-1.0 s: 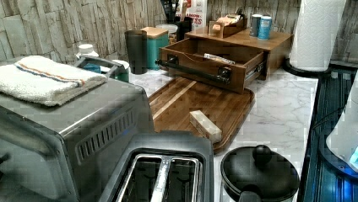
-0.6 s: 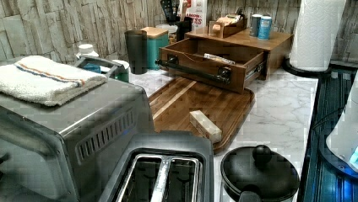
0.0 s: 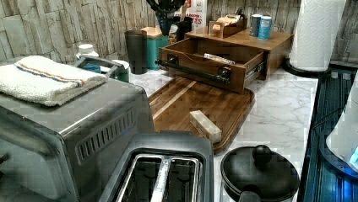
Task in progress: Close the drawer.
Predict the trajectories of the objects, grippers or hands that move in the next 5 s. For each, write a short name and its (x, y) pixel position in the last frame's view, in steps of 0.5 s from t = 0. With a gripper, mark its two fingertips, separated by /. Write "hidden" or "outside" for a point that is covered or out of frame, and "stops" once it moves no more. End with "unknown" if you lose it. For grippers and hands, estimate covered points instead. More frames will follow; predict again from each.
wooden drawer with black handle: (213, 63) (213, 63) (213, 63) (213, 63) (213, 63) (214, 62) (223, 57) (232, 53) (234, 51) stops
black robot gripper: (164, 36)/(167, 35) (169, 54)/(173, 53) (168, 72)/(172, 71) (178, 86)/(182, 85) (181, 84)/(184, 84) (184, 82)/(188, 81) (194, 74)/(198, 73) (204, 66)/(208, 66) (208, 64)/(211, 63) (210, 63)/(213, 62) (211, 62)/(214, 61)

